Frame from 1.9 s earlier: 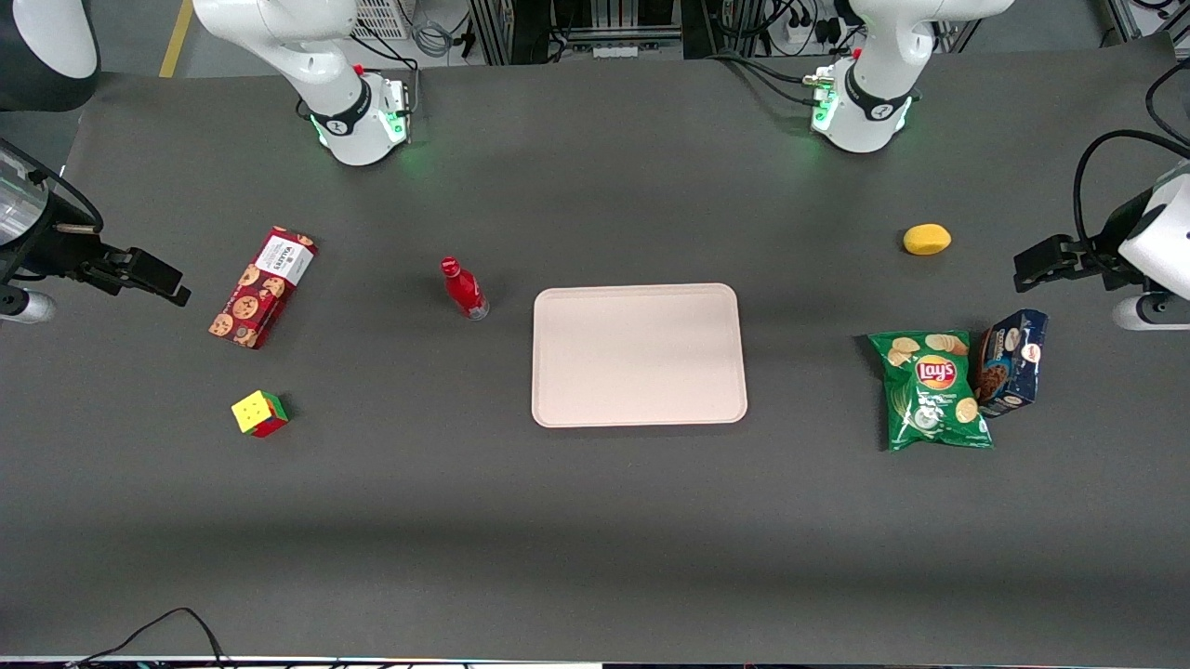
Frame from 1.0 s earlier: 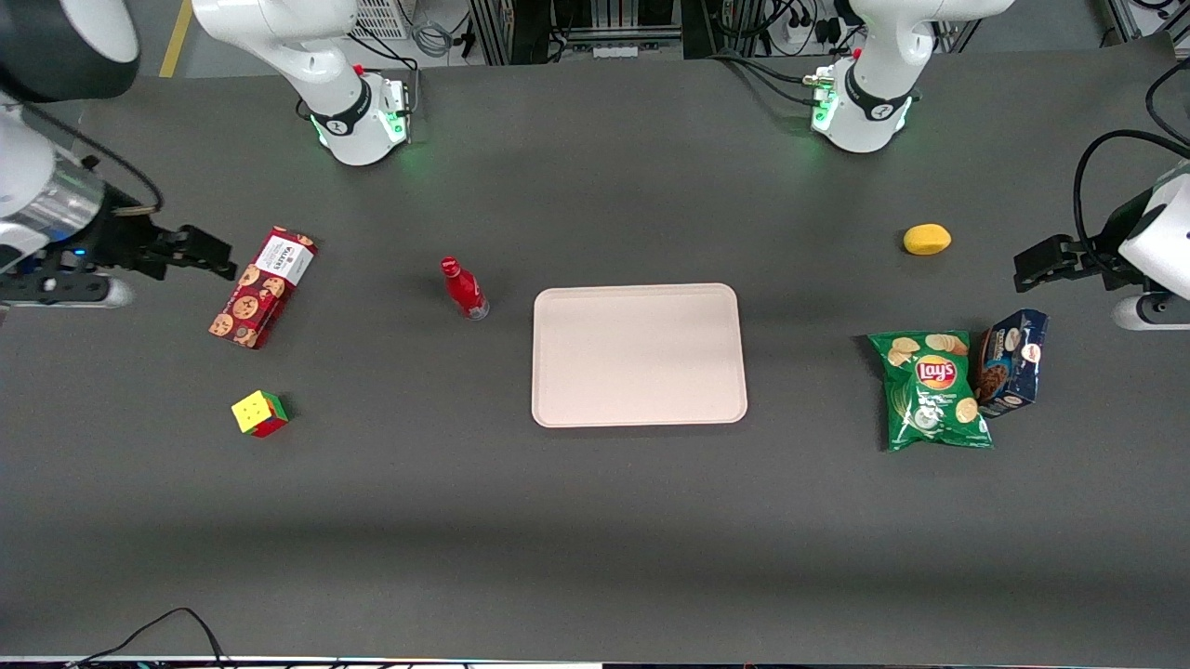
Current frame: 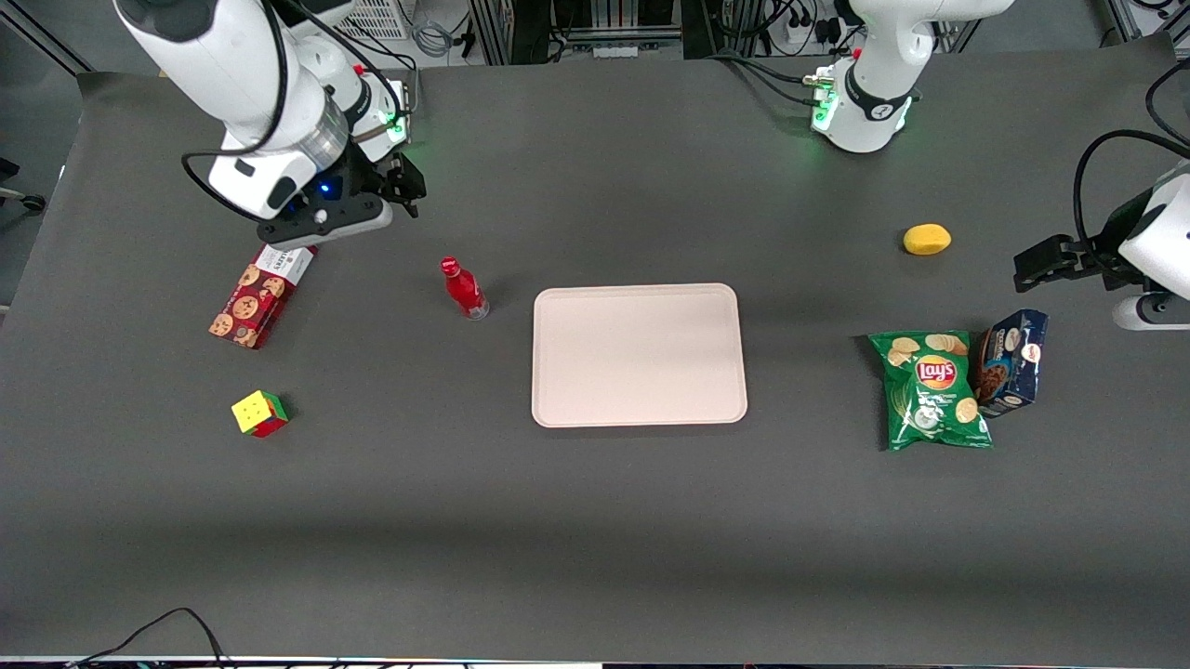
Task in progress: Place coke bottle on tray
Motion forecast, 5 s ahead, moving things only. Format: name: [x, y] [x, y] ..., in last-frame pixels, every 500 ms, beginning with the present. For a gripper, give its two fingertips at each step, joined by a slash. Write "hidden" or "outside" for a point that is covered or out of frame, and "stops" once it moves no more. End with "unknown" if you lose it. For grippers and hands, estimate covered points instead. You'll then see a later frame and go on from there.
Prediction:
red coke bottle: [465, 288] [465, 288] [465, 288] [465, 288] [465, 288] [465, 288] [465, 288] [472, 288] [473, 284] [449, 253] [480, 241]
gripper: [347, 228]/[413, 212] [390, 266]/[450, 250] [417, 289]/[471, 274] [429, 288]/[480, 275] [429, 287]/[478, 274] [430, 286]/[478, 274] [432, 286]/[478, 274] [455, 277]/[481, 272] [456, 274]/[481, 269] [429, 239]/[460, 232] [439, 219]/[473, 211]

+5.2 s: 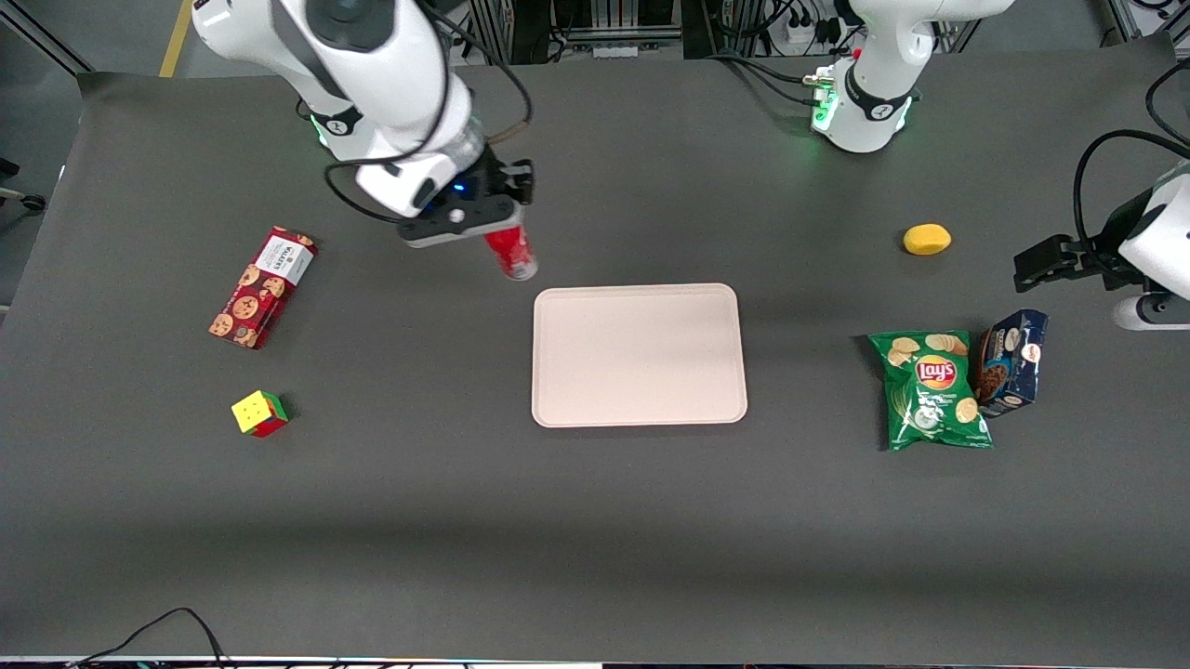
red coke bottle: [508, 240] [550, 296] [559, 345] stops
gripper: [485, 223]/[518, 216] [535, 301]/[564, 295] [544, 331]/[572, 325] [539, 338]/[566, 333] [539, 339]/[566, 333] [539, 338]/[569, 332] [529, 343]/[582, 332] [487, 347]/[547, 332] [365, 304]/[436, 295] [253, 277]/[324, 281] [153, 266]/[218, 278]

